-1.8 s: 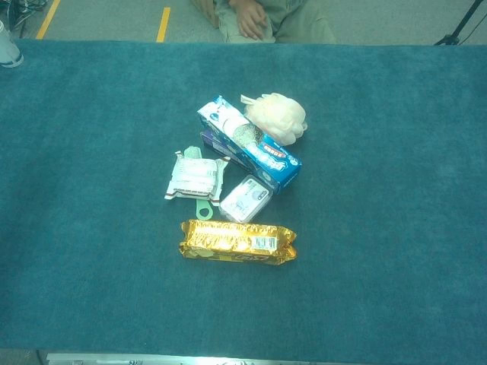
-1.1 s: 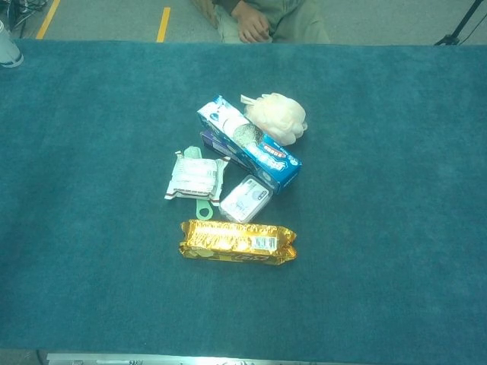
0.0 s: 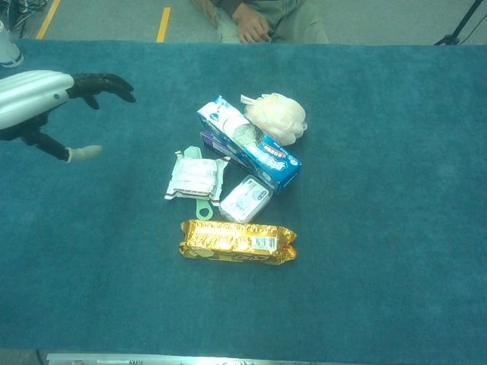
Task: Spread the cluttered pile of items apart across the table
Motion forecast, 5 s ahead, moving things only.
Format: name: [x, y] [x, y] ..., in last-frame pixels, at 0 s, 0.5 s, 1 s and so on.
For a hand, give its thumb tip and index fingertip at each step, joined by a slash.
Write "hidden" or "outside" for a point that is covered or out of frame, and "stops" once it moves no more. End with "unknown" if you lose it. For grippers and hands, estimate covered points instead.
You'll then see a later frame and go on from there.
gold foil snack pack: [237, 242] [237, 242] [237, 242] [237, 242] [237, 242] [237, 242] [235, 243] [224, 242] [218, 240] stops
left robot hand: [101, 149]/[135, 100] [84, 141]/[116, 88] [36, 139]/[64, 81] [29, 143]/[56, 84] [20, 147]/[47, 87] [22, 149]/[50, 90] [18, 150]/[45, 90] [12, 148]/[39, 88] [9, 147]/[36, 86] [14, 148]/[41, 88] [16, 149]/[42, 88]
right robot hand: outside [472, 100]/[448, 43] [371, 157]/[309, 84] [343, 176]/[278, 110] [315, 201]/[244, 145] [329, 238]/[266, 205] [325, 262]/[272, 241] [285, 261]/[237, 239] [253, 238]/[202, 211] [279, 251]/[240, 217] [305, 281]/[283, 242]

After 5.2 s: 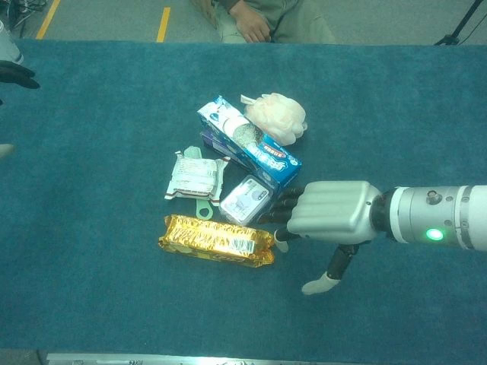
gold foil snack pack: [218, 240] [218, 240] [198, 237] [186, 235] [184, 235] [184, 235] [184, 235] [184, 235] [185, 237] [187, 232] [146, 196]
small clear plastic case: [246, 200] [246, 200] [242, 199] [240, 197] [240, 196] [240, 196] [240, 196] [240, 196] [240, 196] [240, 193] [238, 190]
left robot hand: [14, 148]/[39, 87] [14, 146]/[40, 84] [14, 145]/[40, 84] [12, 139]/[38, 77] [26, 151]/[57, 87] [55, 185]/[94, 119] [93, 226]/[133, 163] [129, 253]/[162, 191] [156, 256]/[179, 211] [170, 248]/[186, 213] [130, 213]/[145, 177]
right robot hand: [303, 290]/[285, 250] [280, 291]/[272, 249] [240, 281]/[250, 240] [213, 261]/[214, 210] [249, 183]/[241, 127] [315, 104]/[309, 48] [357, 80]/[352, 23] [386, 72]/[382, 18] [402, 73]/[398, 23] [414, 69]/[410, 21] [416, 69]/[410, 20]

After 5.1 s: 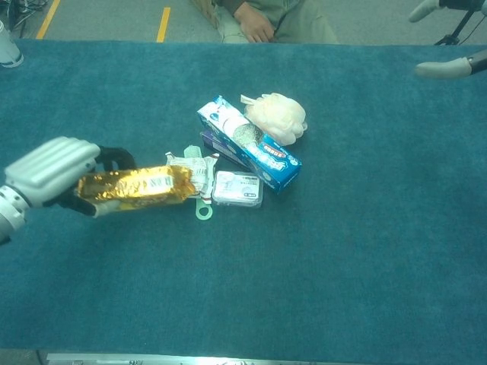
gold foil snack pack: [135, 188] [98, 163] [102, 179] stops
blue Oreo box: [250, 143] [250, 143] [250, 143] [250, 143] [250, 143] [250, 143] [248, 145] [239, 148] [229, 149] stops
left robot hand: [119, 205]/[135, 169] [83, 177]/[99, 145] [92, 181]/[117, 137] [107, 178]/[137, 129] [97, 176]/[127, 122] [86, 175]/[116, 119] [83, 175]/[114, 117] [83, 172]/[113, 115] [89, 166]/[122, 109] [116, 166]/[157, 115] [158, 174]/[212, 137]
right robot hand: [416, 69]/[410, 20] [415, 73]/[411, 21] [419, 72]/[415, 20] [412, 101]/[401, 49] [378, 138]/[364, 102] [340, 168]/[329, 144] [319, 189]/[308, 169] [292, 198]/[279, 174] [280, 165]/[265, 135] [329, 106]/[314, 75] [399, 72]/[385, 39]

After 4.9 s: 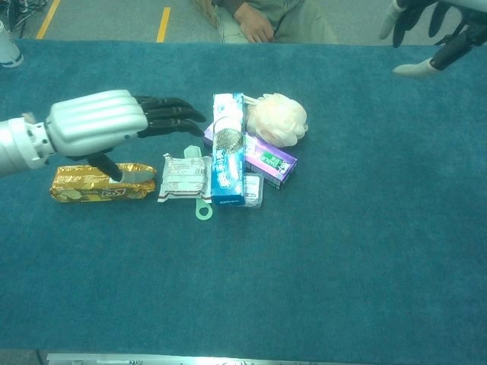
blue Oreo box: [228, 149] [228, 149] [228, 149] [228, 149] [212, 151] [187, 130] [122, 117] [94, 138] [96, 142] [104, 142] [110, 139]
left robot hand: [153, 175]/[204, 135] [180, 172]/[242, 149] [203, 182]/[264, 178] [206, 180]/[260, 182] [195, 181]/[234, 183] [176, 163]/[214, 161] [115, 153]/[151, 147] [85, 172]/[123, 166] [85, 165]/[135, 154] [89, 129]/[142, 98] [87, 99]/[129, 48]
right robot hand: [394, 71]/[381, 37] [416, 78]/[403, 44] [426, 80]/[413, 49] [440, 81]/[425, 52] [442, 77]/[428, 48] [436, 74]/[421, 46] [426, 76]/[410, 47] [422, 78]/[406, 49] [426, 78]/[410, 49] [421, 86]/[399, 52] [392, 102]/[358, 57]

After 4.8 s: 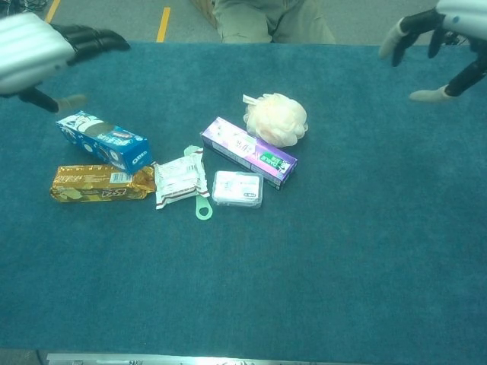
blue Oreo box: [104, 142] [119, 135] [130, 129] stops
cream bath pouf: [276, 119] [276, 119] [276, 119] [276, 120] [289, 120] [326, 115] [349, 116] [355, 122] stops
purple toothpaste box: [249, 153] [249, 153] [249, 153] [249, 153] [249, 153] [249, 153] [249, 153] [249, 153] [249, 153] [249, 152] [262, 143]
right robot hand: [411, 97]/[381, 56] [364, 110]/[322, 58] [322, 123]/[271, 65] [299, 134]/[256, 90] [305, 129]/[273, 98] [336, 119]/[312, 91] [334, 116]/[303, 79] [297, 126]/[256, 79] [250, 161]/[210, 126] [242, 182]/[205, 152] [272, 180]/[235, 151]

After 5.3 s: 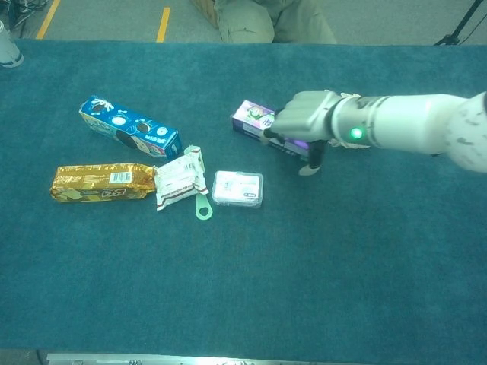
small clear plastic case: [237, 189] [237, 189] [237, 189] [237, 189] [253, 187] [292, 178] [311, 174] stops
left robot hand: outside outside outside outside outside outside outside outside [5, 130]/[34, 51] [76, 168]/[124, 113] [130, 185]/[184, 146]
right robot hand: [300, 173]/[264, 144] [329, 151]/[295, 116] [271, 188]/[232, 154] [236, 217]/[194, 185] [246, 222]/[204, 191] [297, 205]/[256, 174] [321, 179]/[281, 143] [318, 160]/[278, 120] [316, 146]/[275, 104] [342, 112]/[309, 62] [356, 100]/[326, 47]

